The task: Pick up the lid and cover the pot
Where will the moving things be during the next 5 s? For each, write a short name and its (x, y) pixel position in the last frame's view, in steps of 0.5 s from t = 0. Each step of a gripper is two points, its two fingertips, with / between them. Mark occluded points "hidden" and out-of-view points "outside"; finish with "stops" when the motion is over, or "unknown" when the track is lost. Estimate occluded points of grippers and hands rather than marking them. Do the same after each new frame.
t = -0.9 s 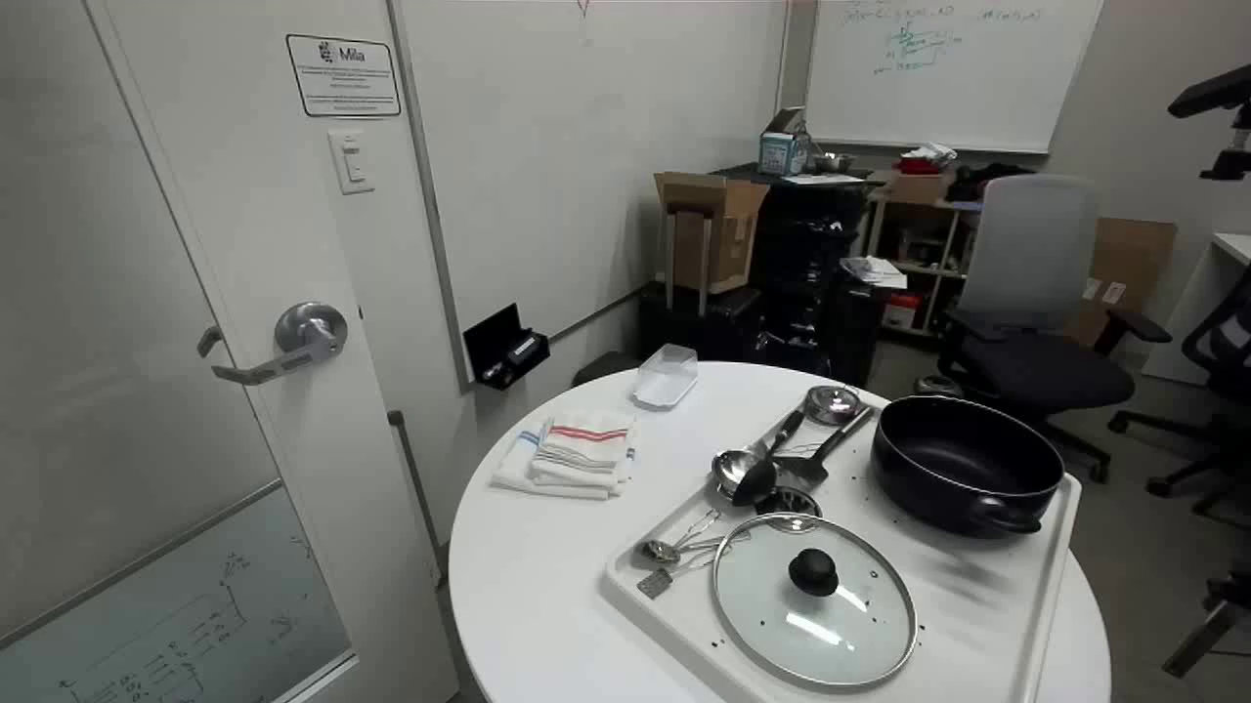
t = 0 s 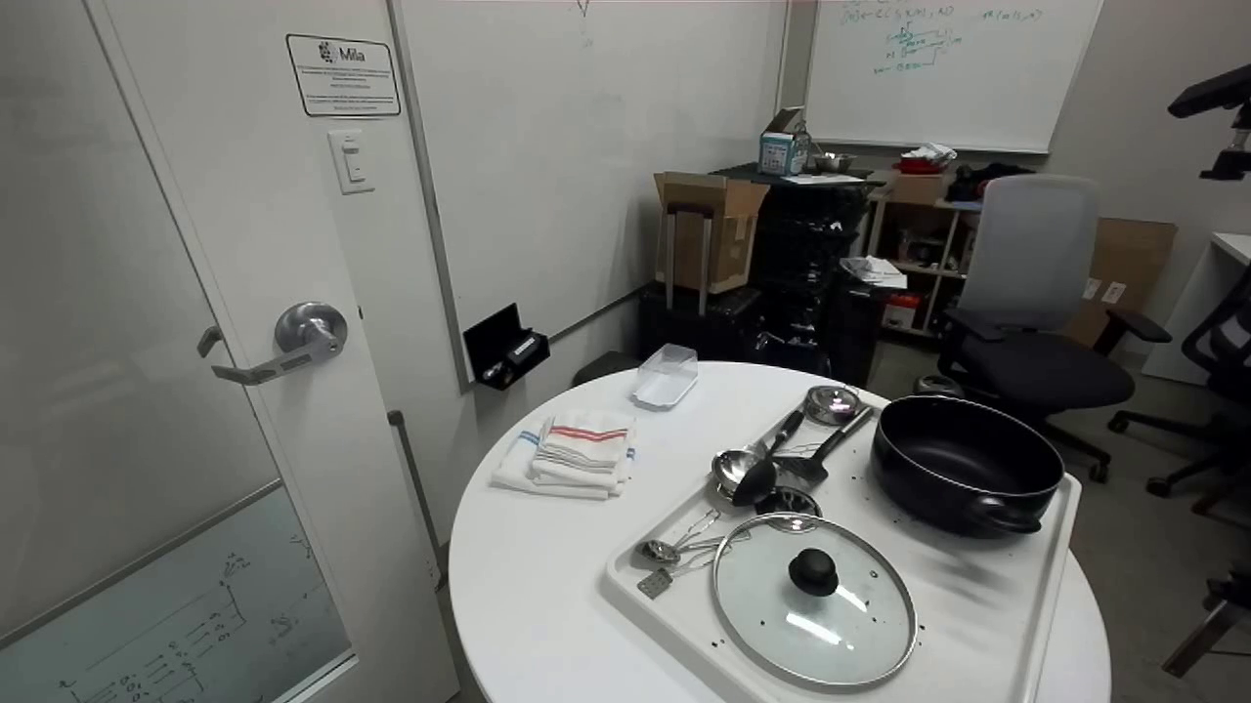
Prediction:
gripper: outside outside (1140, 373)/(1182, 418) (1006, 435)/(1022, 483) (900, 477)/(899, 524) (841, 504)/(837, 554) (820, 524)/(816, 578) (814, 533)/(810, 588) (811, 551)/(809, 592) (809, 558)/(808, 588) (822, 562)/(822, 592)

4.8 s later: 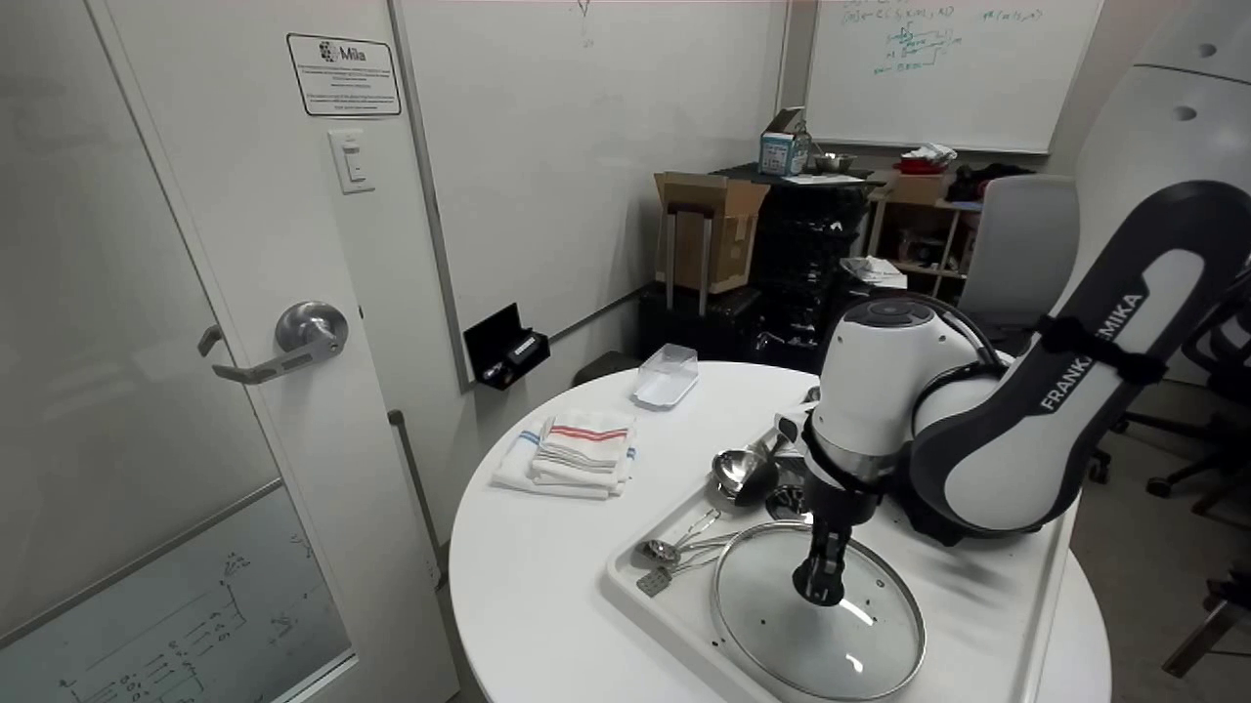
glass lid with black knob: (819, 609) (850, 595) (878, 537) (903, 479) (927, 459) (950, 442) (973, 426) (979, 434) stops
gripper: (814, 563)/(812, 593) (841, 547)/(842, 578) (870, 491)/(870, 518) (900, 441)/(895, 461) (936, 408)/(927, 424) (967, 391)/(954, 406) (978, 396)/(963, 410) (983, 404)/(968, 417) (976, 405)/(959, 417) stops

